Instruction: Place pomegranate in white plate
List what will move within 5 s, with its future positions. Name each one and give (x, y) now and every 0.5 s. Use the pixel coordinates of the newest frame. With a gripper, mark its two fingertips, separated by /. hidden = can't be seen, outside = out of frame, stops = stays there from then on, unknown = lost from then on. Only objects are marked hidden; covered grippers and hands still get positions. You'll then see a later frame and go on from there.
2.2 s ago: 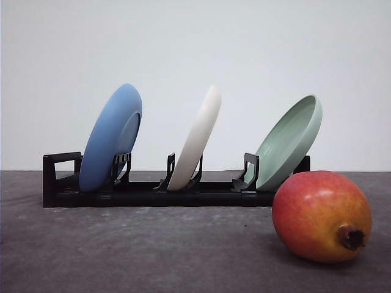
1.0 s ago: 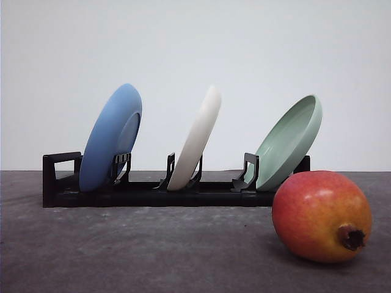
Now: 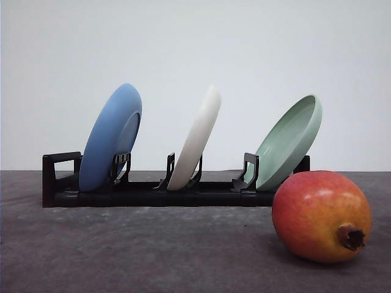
white plate: (195, 139) (195, 139) (195, 139) (195, 139) (195, 139) (195, 138) (193, 137) (190, 120) (181, 72) (155, 48) (125, 84)
robot's left gripper: outside (8, 47)/(29, 34) (57, 36)/(75, 22) (155, 60)/(175, 55) (196, 104)/(216, 102) (205, 119)/(221, 118) (214, 119)/(215, 119) (212, 98)/(212, 98) (201, 27)/(201, 26) outside (162, 11)/(162, 11)
robot's right gripper: outside (385, 40)/outside stops

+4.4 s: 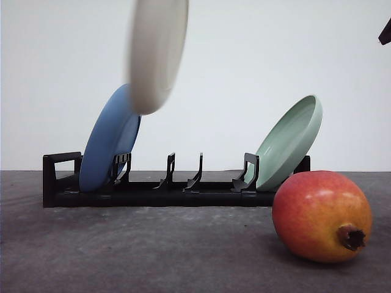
white plate: (159, 43) (129, 79) (102, 121) (111, 193) (123, 213) (120, 235) stops
robot's left gripper: outside (151, 17)/(151, 17) (186, 76)/(187, 76) (199, 201)/(199, 202) (206, 198)/(226, 221) (171, 143)/(193, 141) (24, 113)/(46, 106) outside stops
robot's right gripper: (385, 39)/outside (385, 39)/outside (385, 39)/outside (385, 41)/outside (386, 42)/outside (386, 42)/outside (386, 42)/outside (376, 56)/outside (327, 113)/(365, 132) (283, 184)/(347, 204) (280, 212)/(338, 227)

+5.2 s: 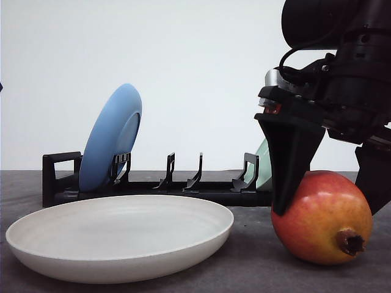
red pomegranate: (322, 218) (313, 179) (212, 172) (154, 200) (145, 204) stops
robot's right gripper: (287, 215)/(338, 228) (284, 180)/(329, 192) (183, 171)/(224, 179) (119, 200)/(163, 205) (102, 203)/(162, 208) (120, 120)/(173, 136) (250, 119)/(292, 137) (330, 102)/(371, 117) (345, 106)/(368, 115) (354, 107)/(354, 107) (354, 107)/(354, 107)

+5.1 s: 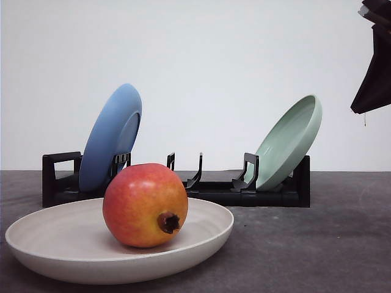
robot's right gripper: (354, 107)/(354, 107) (354, 107)/(354, 107) (354, 107)/(354, 107) (354, 107)/(354, 107) (362, 100)/(362, 100) outside outside stops

